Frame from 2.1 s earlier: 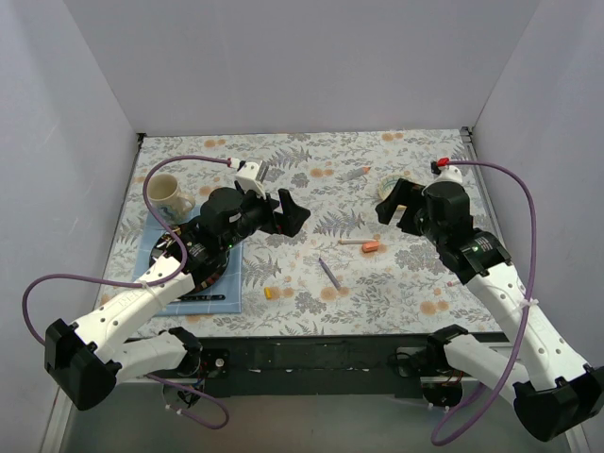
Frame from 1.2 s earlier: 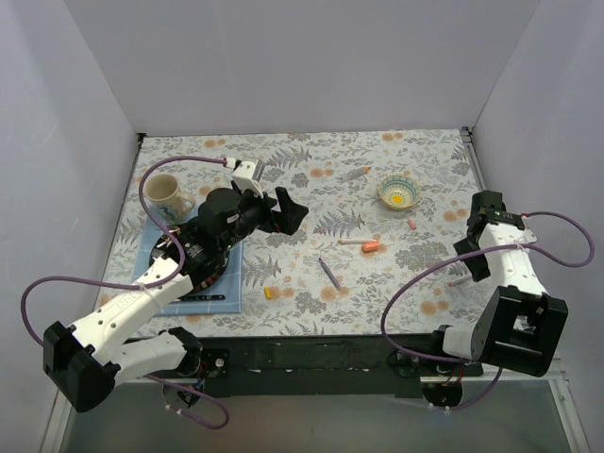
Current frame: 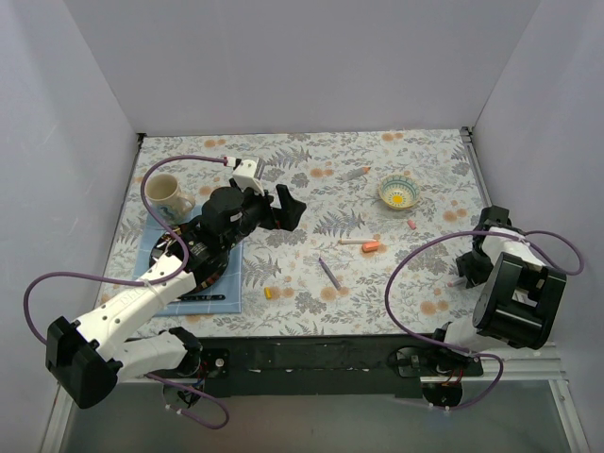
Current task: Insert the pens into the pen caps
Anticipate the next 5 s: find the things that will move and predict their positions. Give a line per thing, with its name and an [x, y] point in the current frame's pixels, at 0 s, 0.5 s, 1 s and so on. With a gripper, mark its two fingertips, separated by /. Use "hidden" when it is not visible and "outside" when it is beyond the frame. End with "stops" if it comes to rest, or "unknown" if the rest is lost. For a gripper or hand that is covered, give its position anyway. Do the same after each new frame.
white pen with pink tip: [462, 279] [462, 279] hidden [389, 240] [332, 252] [320, 253] [320, 251] [322, 250] [322, 250] [322, 251] [325, 243]
robot's left gripper: [272, 197]/[305, 203] [269, 194]/[302, 201] [273, 196]/[305, 204] [291, 214]/[317, 222] [306, 225]/[328, 233] [320, 233]/[324, 235] [324, 232]/[327, 233] [326, 230]/[328, 231] [326, 231]/[328, 232] [327, 233]/[329, 235] [308, 216]/[323, 224]
robot's right gripper: [463, 277]/[469, 287] [467, 279]/[467, 279] [463, 265]/[463, 265] [382, 238]/[382, 238] [330, 248]/[330, 248] [320, 249]/[320, 249] [313, 256]/[322, 252] [314, 257]/[319, 253] [318, 254]/[325, 250] [315, 245]/[321, 242] [323, 236]/[323, 236]

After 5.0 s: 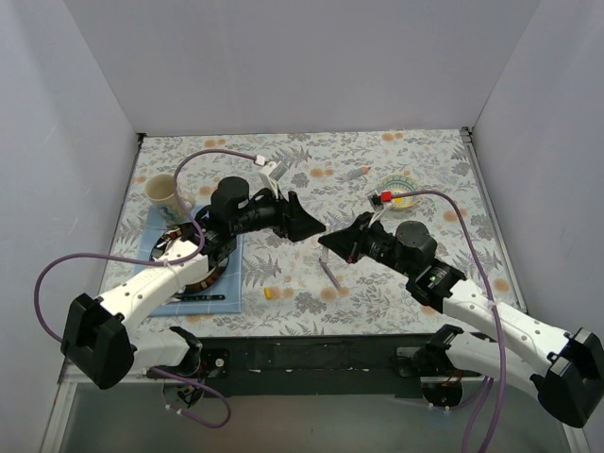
white pen with pink tip: [325, 244] [325, 225] [318, 220] [316, 225] [308, 224] [302, 222] [301, 222] [302, 223] [302, 223] [302, 223] [307, 228]
pink pen cap: hidden hidden hidden hidden hidden [412, 224] hidden hidden hidden [405, 237] [382, 228]
robot's left gripper: [310, 218]/[325, 226] [319, 234]/[324, 246] [321, 236]/[325, 245] [323, 237]/[324, 239] [311, 232]/[314, 233] [307, 232]/[309, 233] [307, 232]/[309, 234] [308, 234]/[311, 235] [308, 234]/[311, 236] [308, 233]/[311, 235] [312, 235]/[315, 237]
robot's right gripper: [321, 237]/[321, 237] [322, 218]/[322, 218] [313, 213]/[313, 213] [309, 219]/[313, 216] [384, 178]/[404, 176] [418, 216]/[429, 214] [410, 227]/[419, 223] [405, 225]/[414, 222] [401, 229]/[404, 229] [400, 235]/[404, 234] [390, 239]/[390, 239]

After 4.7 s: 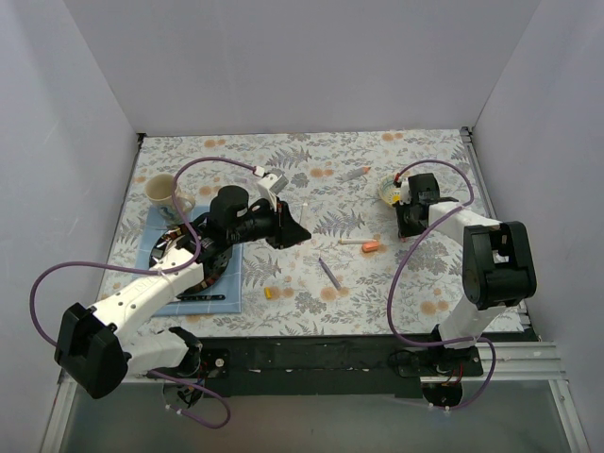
white pen with pink tip: [302, 223] [311, 233] [317, 240] [314, 237] [287, 213] [215, 189] [208, 199] [202, 209] [201, 212] stops
pink pen cap: [404, 237] [363, 220] [333, 205] [304, 226] [266, 280] [261, 288] [261, 288] [261, 288] hidden hidden hidden
robot's left gripper: [308, 232]/[311, 234] [319, 246]/[322, 248] [323, 250]/[326, 252] [324, 250]/[327, 252] [292, 226]/[296, 227] [221, 194]/[226, 193] [212, 206]/[217, 205] [214, 214]/[219, 214] [213, 216]/[218, 215] stops
robot's right gripper: [401, 235]/[401, 235] [373, 229]/[373, 229] [333, 197]/[333, 197] [328, 192]/[328, 192] [335, 199]/[341, 199] [272, 254]/[281, 250] [259, 278]/[269, 273] [260, 278]/[269, 277] [254, 292]/[263, 293] [255, 287]/[264, 288] [262, 285]/[267, 285]

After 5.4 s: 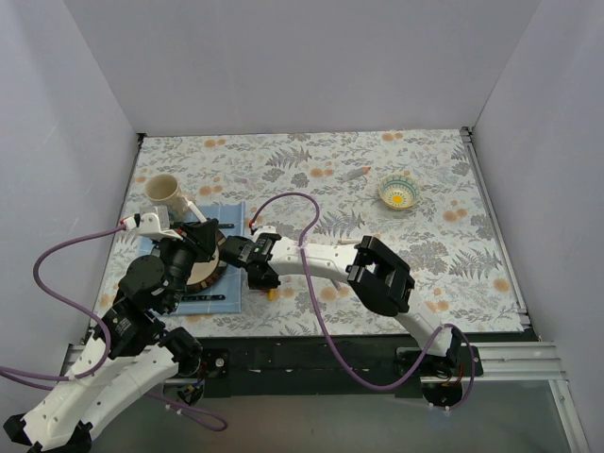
white pen with pink tip: [199, 214] [198, 214] [223, 216] [277, 258] [292, 262] [300, 263] [304, 264] stops
robot's left gripper: [210, 218]/[215, 217] [209, 218]/[214, 217] [231, 222]/[236, 222] [286, 270]/[289, 270] [301, 274]/[303, 276] [310, 279]/[311, 281] [314, 282]/[314, 284] stops
robot's right gripper: [262, 287]/[269, 287] [265, 288]/[267, 288] [285, 263]/[287, 262] [310, 254]/[312, 254] [309, 231]/[311, 231] [316, 227]/[317, 227] [311, 222]/[312, 222] [307, 232]/[308, 231] stops

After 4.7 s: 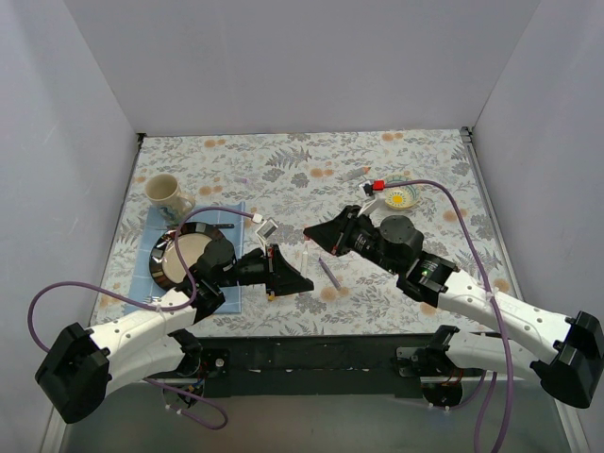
white pen with pink tip: [304, 266] [304, 267] [304, 267] [304, 269] [305, 263] [308, 248] [307, 242] [305, 252] stops
pink pen cap: [307, 236] [307, 239] [307, 241] [305, 248] [306, 243] [309, 227] [310, 223] hidden hidden hidden hidden
robot's left gripper: [313, 284]/[314, 286] [313, 284]/[314, 286] [313, 284]/[314, 286] [313, 283]/[314, 284] [314, 285]/[315, 286] [317, 260]/[318, 263] [316, 256]/[318, 260] [314, 265]/[314, 269] [314, 268]/[314, 273] stops
robot's right gripper: [306, 229]/[307, 229] [305, 231]/[306, 231] [305, 232]/[306, 232] [304, 237]/[306, 237] [305, 246]/[306, 245] [300, 253]/[308, 246] [303, 237]/[320, 219] [290, 227]/[310, 207] [289, 229]/[300, 215] [291, 234]/[301, 220] [294, 236]/[295, 236]

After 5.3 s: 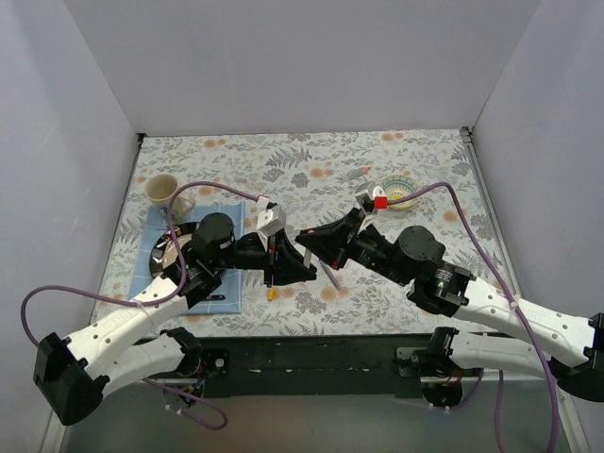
white pen with pink tip: [308, 256] [309, 248] [307, 245] [306, 244] [304, 239] [305, 241] [296, 226] [293, 217] [293, 240] [290, 259] [296, 269]
pink pen cap: [311, 234] [316, 227] [314, 224] [314, 224] [310, 217] [315, 222] [301, 211] [297, 200] [297, 219] [291, 239] [296, 253]
robot's left gripper: [316, 268]/[317, 273] [315, 260]/[315, 263] [314, 256]/[314, 259] [311, 256]/[311, 259] [311, 251]/[312, 254] [311, 255]/[310, 258] [303, 239]/[303, 244] [301, 228]/[302, 232] [300, 251]/[302, 253] [294, 267]/[298, 266] [292, 280]/[301, 277]
robot's right gripper: [297, 236]/[298, 235] [303, 227]/[304, 226] [300, 223]/[301, 223] [300, 225]/[301, 224] [293, 218]/[294, 218] [302, 223]/[304, 222] [282, 237]/[293, 229] [287, 247]/[309, 230] [326, 231]/[352, 218] [324, 229]/[348, 217] [334, 238]/[357, 227]

